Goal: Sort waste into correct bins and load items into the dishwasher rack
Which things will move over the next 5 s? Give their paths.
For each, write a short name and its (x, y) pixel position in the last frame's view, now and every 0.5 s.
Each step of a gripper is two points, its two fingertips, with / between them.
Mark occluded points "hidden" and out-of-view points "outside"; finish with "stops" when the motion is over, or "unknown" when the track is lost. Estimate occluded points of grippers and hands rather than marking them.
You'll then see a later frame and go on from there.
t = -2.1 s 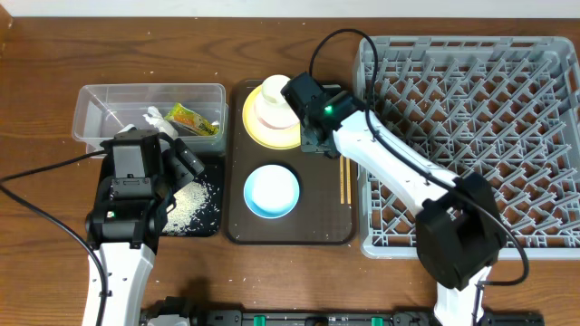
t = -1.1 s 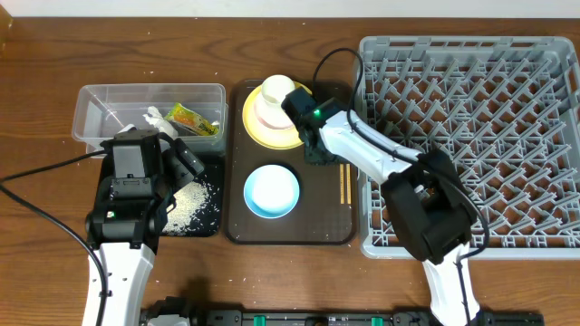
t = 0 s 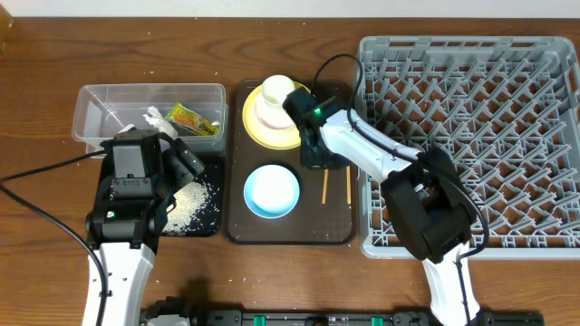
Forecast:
wooden chopstick: (327, 156) (322, 156) (343, 107) (399, 84) (396, 87) (380, 104) hidden hidden hidden hidden hidden
right gripper: (310, 159)/(330, 159) (318, 159)/(324, 159) (340, 118)/(346, 118) (395, 98)/(401, 98) (393, 100)/(399, 100) (377, 117)/(385, 117) (361, 125)/(378, 125) (314, 145)/(335, 142) (301, 158)/(328, 153) (311, 158)/(339, 155) (325, 155)/(351, 155)

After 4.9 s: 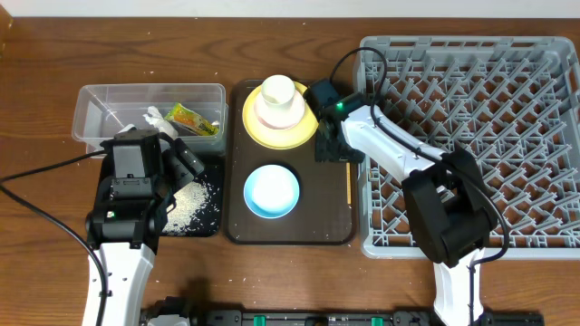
wooden chopstick: (347, 156) (342, 156) (337, 156) (333, 134) (398, 115) (402, 132) (396, 144) (391, 146) stops
right gripper: (324, 154)/(353, 154) (328, 158)/(344, 158) (333, 158)/(340, 158) (330, 139)/(336, 139) (395, 119)/(401, 119) (400, 135)/(406, 135) (395, 138)/(410, 138) (391, 139)/(412, 139) (380, 140)/(403, 140) (370, 141)/(393, 141) (361, 143)/(384, 143)

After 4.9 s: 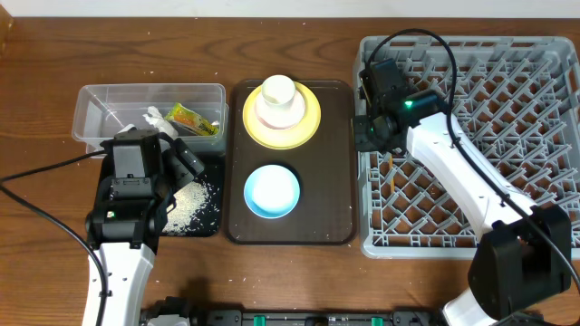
right gripper: (362, 142)/(385, 142) (358, 145)/(381, 145) (356, 146)/(380, 146) (344, 141)/(367, 139) (299, 167)/(319, 158) (267, 195)/(286, 183) (259, 206)/(278, 194) (258, 209)/(277, 196) (259, 211)/(277, 198) (263, 213)/(280, 200) (268, 215)/(284, 202)

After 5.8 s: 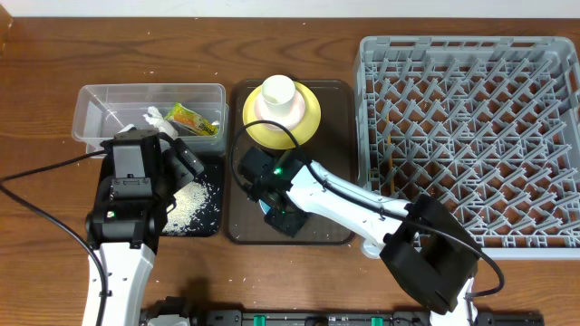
light blue bowl: (285, 195) (285, 195) (285, 195) (285, 196) (285, 196) (285, 196) (285, 196) (285, 196) (285, 195) (286, 195) (291, 179)
right gripper: (276, 217)/(290, 205) (270, 217)/(284, 205) (264, 216)/(277, 205) (262, 215)/(274, 205) (263, 213)/(274, 205) (265, 212)/(273, 206) (265, 211)/(271, 206) (265, 211)/(271, 206) (265, 211)/(271, 205) (266, 211)/(272, 205) (276, 197)/(283, 192)

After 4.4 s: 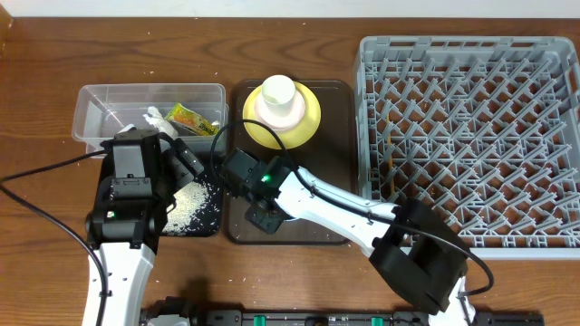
light blue bowl: (285, 195) (290, 187) (313, 130) (389, 40) (373, 61) (386, 70) stops
right gripper: (265, 210)/(271, 205) (272, 205)/(279, 199) (308, 149)/(314, 145) (387, 45)/(390, 49) (381, 62)/(383, 65) (398, 66)/(401, 70) (420, 65)/(423, 59) (422, 63)/(424, 55) (397, 69)/(401, 55) (381, 93)/(389, 74) (379, 101)/(390, 81)

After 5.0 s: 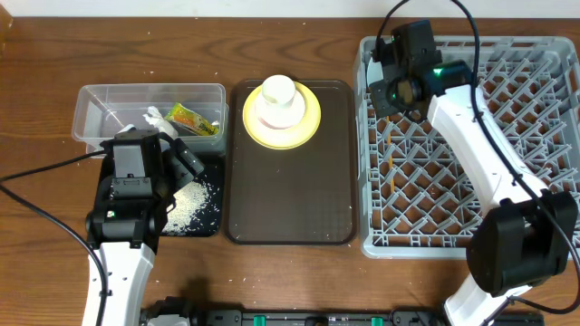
light blue bowl: (388, 70) (388, 70) (390, 69) (392, 68) (394, 67) (399, 71) (401, 74) (403, 73) (404, 66) stops
right gripper: (379, 101)/(390, 81) (384, 97)/(394, 78) (389, 93)/(398, 75) (393, 91)/(402, 73) (397, 90)/(406, 71) (406, 89)/(415, 72) (406, 93)/(418, 77) (401, 100)/(416, 83) (400, 100)/(415, 83) (401, 87)/(415, 72) (402, 72)/(415, 60)

